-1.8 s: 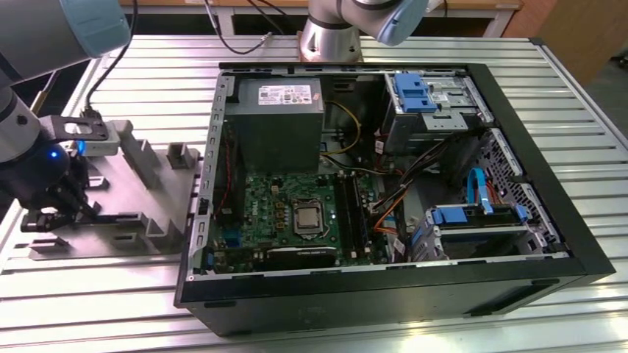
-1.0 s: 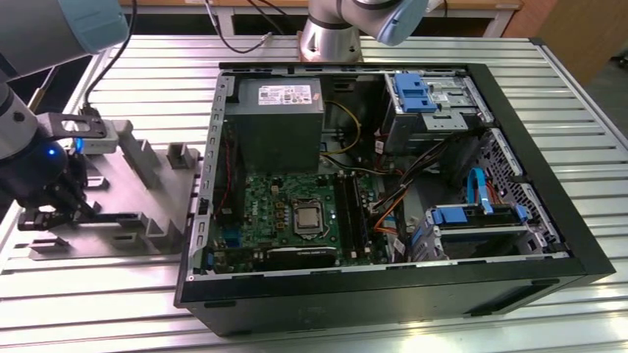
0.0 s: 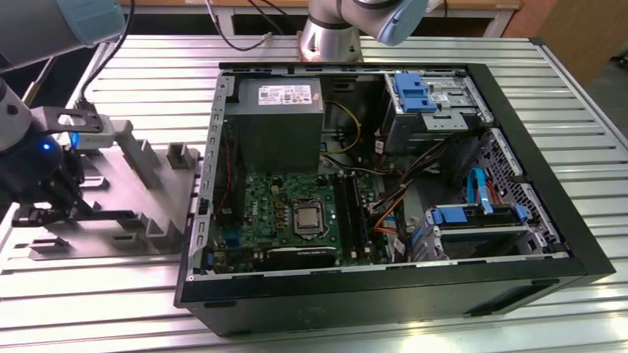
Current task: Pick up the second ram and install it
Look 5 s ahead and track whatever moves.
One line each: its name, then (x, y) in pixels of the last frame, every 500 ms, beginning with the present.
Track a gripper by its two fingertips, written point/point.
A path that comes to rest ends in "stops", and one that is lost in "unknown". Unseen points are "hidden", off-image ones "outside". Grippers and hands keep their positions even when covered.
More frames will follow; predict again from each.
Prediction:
blue RAM stick: (83, 216) (77, 208) (70, 201) (63, 193) (56, 186) (49, 178) (42, 171) (34, 164) (26, 156) (15, 145) (5, 135)
gripper: (81, 217)/(81, 218) (74, 211)/(74, 212) (66, 204)/(65, 204) (56, 195)/(56, 196) (47, 187)/(46, 188) (36, 178)/(36, 179) (29, 171)/(28, 172) (21, 164)/(20, 165) (12, 156)/(11, 157) (1, 147)/(1, 148) outside

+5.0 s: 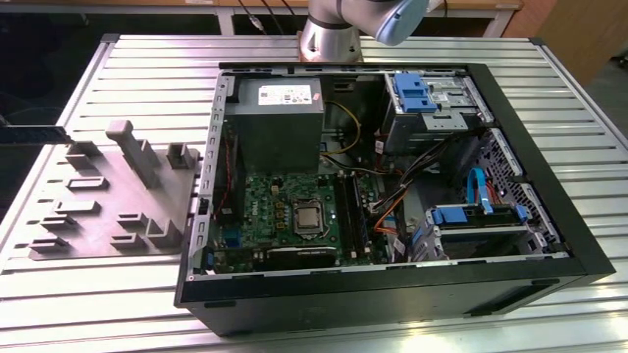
blue RAM stick: (5, 135) (4, 133) (3, 131) (2, 128) (16, 128) (31, 128) (47, 127) (69, 127) (90, 126) (112, 126) (134, 125)
gripper: outside outside outside outside outside (16, 128)/(15, 129) (37, 127)/(37, 128) (60, 127)/(60, 128) (84, 126)/(83, 127) (107, 125)/(106, 126) (129, 125)/(129, 126)

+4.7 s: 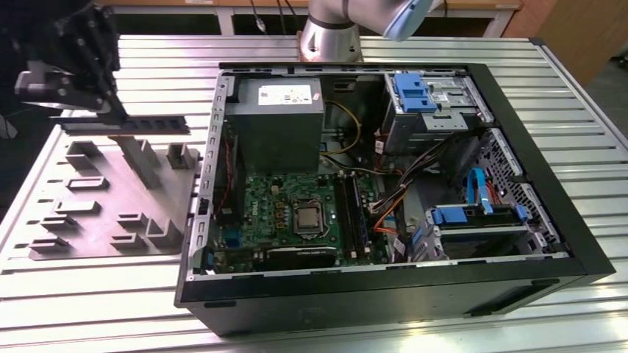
blue RAM stick: (121, 126) (143, 125) (165, 124) (187, 124) (206, 123) (225, 123) (244, 122) (264, 122) (283, 122) (301, 122) (307, 122)
gripper: (116, 125)/(115, 126) (138, 124)/(138, 125) (159, 124)/(159, 125) (179, 123)/(179, 124) (198, 123)/(198, 124) (218, 122)/(218, 123) (238, 121)/(238, 122) (258, 121)/(258, 122) (277, 120)/(277, 121) (294, 120)/(294, 121) (300, 120)/(300, 121)

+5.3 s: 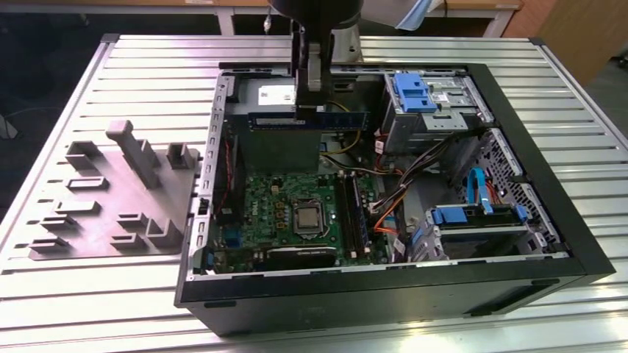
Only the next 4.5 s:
blue RAM stick: (308, 122) (308, 126) (308, 131) (308, 136) (309, 139) (312, 141) (316, 143) (317, 145) stops
gripper: (300, 120)/(300, 121) (300, 124)/(300, 125) (300, 130)/(300, 131) (300, 135)/(300, 136) (301, 138)/(301, 139) (306, 139)/(306, 140) (310, 142)/(310, 143) stops

